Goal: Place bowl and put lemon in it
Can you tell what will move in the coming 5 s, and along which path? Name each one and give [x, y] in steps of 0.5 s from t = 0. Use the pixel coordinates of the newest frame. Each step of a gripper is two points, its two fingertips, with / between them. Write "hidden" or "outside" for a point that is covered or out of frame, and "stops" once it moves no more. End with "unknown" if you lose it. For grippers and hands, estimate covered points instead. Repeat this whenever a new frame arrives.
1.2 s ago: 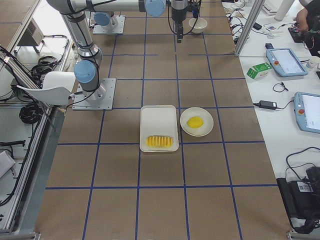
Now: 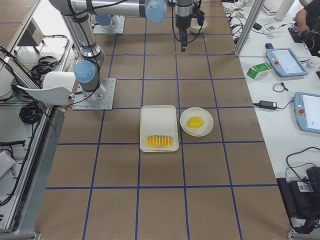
white bowl: [198, 25] [198, 25] [198, 25] [198, 25] [197, 25] hidden hidden hidden [179, 47] stops
yellow lemon: [195, 122] [195, 122] [195, 122] [195, 122] [197, 120] [197, 106] [195, 85] [193, 68] [190, 54] [186, 46] [182, 44]
left gripper: [183, 52]/[183, 47] [193, 87]/[192, 81] [202, 120]/[201, 113] [200, 128]/[199, 120] [200, 126]/[199, 118] [199, 112]/[198, 105] [198, 90]/[197, 83] [195, 73]/[194, 67] [191, 59]/[191, 53] [186, 51]/[186, 45] [182, 49]/[182, 43]
right gripper: outside outside [199, 16]/[199, 13] [198, 24]/[198, 20] [197, 23]/[197, 21] [192, 27]/[192, 25] [185, 34]/[185, 32] [181, 36]/[181, 33] [179, 35]/[179, 31] outside outside

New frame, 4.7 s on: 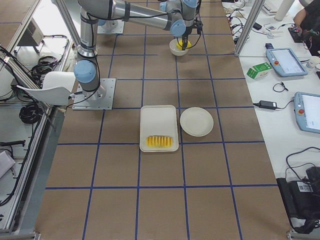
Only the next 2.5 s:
left gripper: [184, 49]/[184, 43] [181, 49]/[181, 43] [179, 48]/[179, 43] [177, 46]/[177, 41] [175, 43]/[175, 39] [173, 41]/[173, 37]

